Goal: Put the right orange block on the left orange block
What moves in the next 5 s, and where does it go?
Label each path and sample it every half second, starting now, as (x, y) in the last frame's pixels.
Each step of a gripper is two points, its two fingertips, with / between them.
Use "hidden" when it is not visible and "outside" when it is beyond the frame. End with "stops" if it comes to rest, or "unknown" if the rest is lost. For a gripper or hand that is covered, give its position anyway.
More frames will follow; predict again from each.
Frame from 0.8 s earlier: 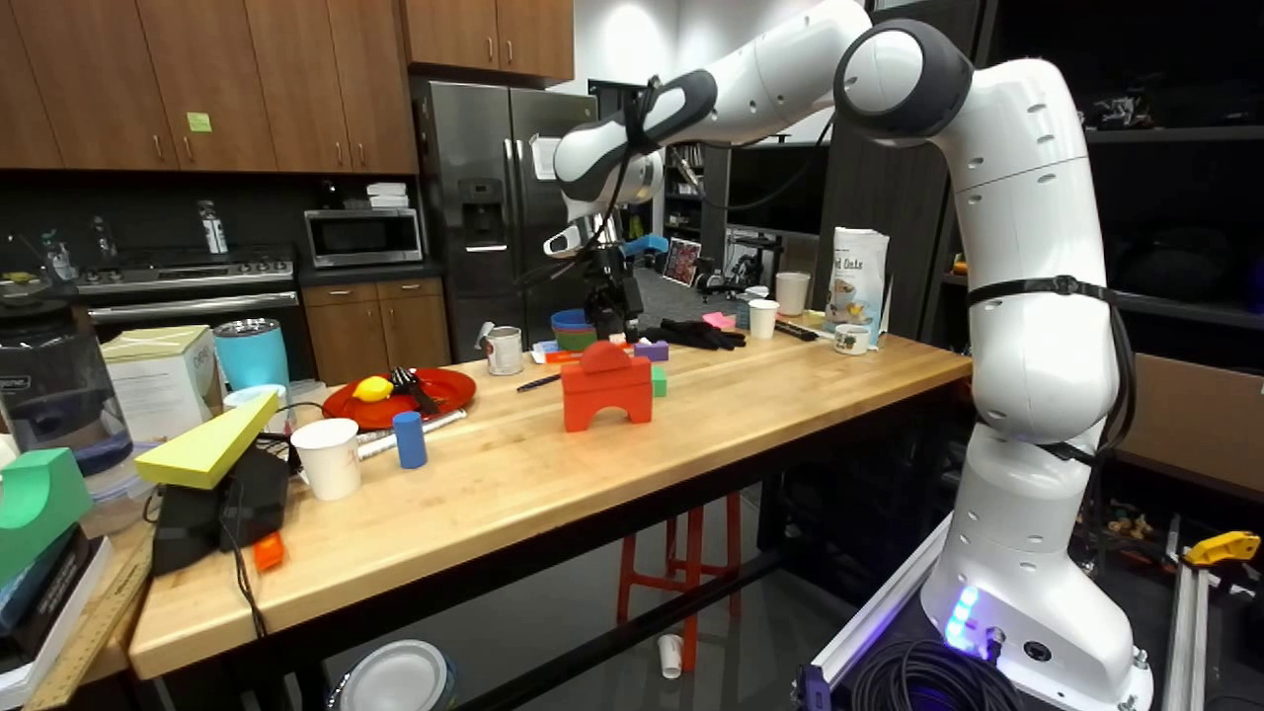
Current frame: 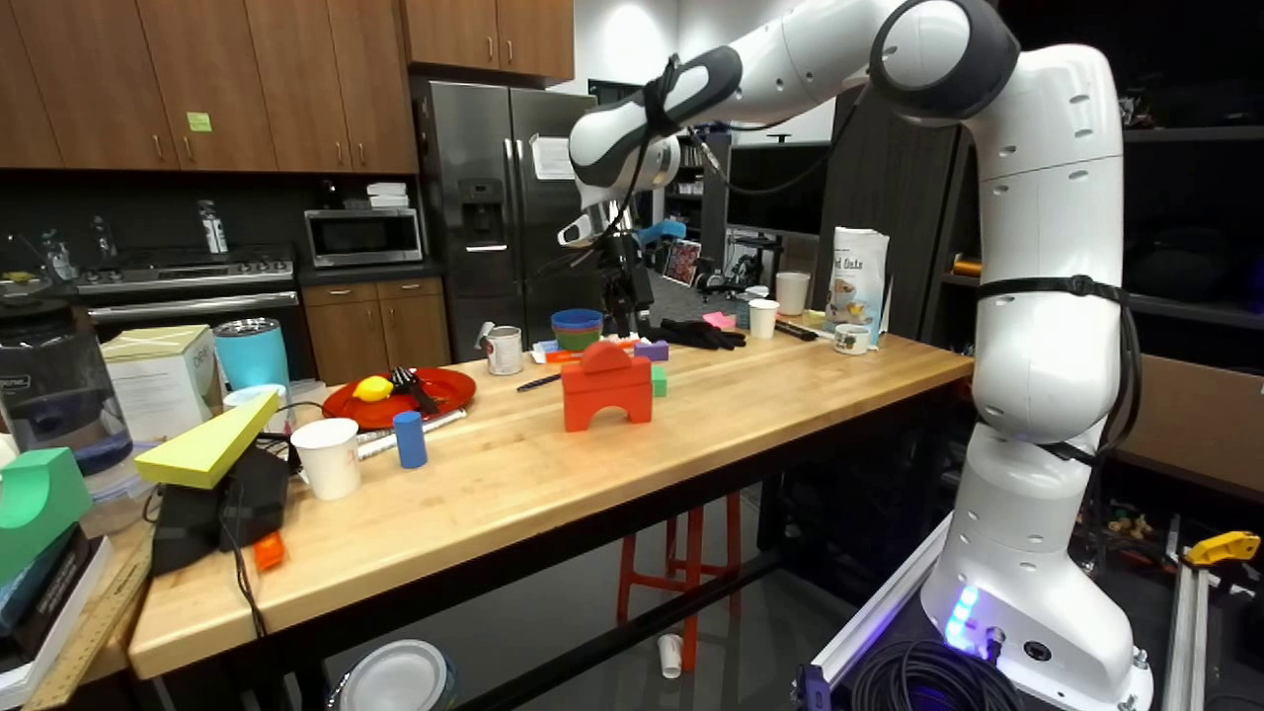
gripper: (626, 338)/(646, 336) (652, 322)/(663, 320) (656, 304)/(667, 306) (649, 284)/(675, 299) (630, 309)/(664, 332) (633, 332)/(670, 352) (669, 373)/(705, 393) (777, 484)/(815, 525) (779, 484)/(816, 527) (807, 351)/(851, 392) (873, 240)/(924, 294)

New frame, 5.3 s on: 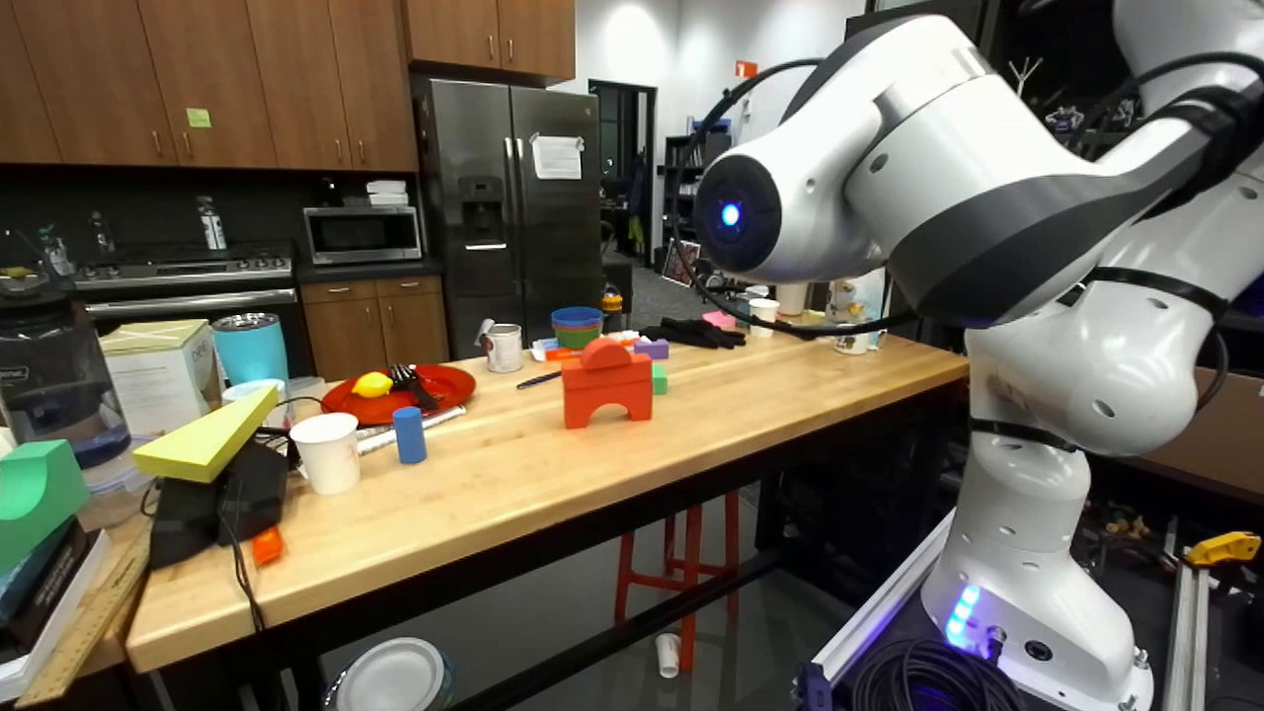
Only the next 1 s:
gripper: (877, 209)/(925, 267) (856, 129)/(909, 193) (818, 93)/(875, 160)

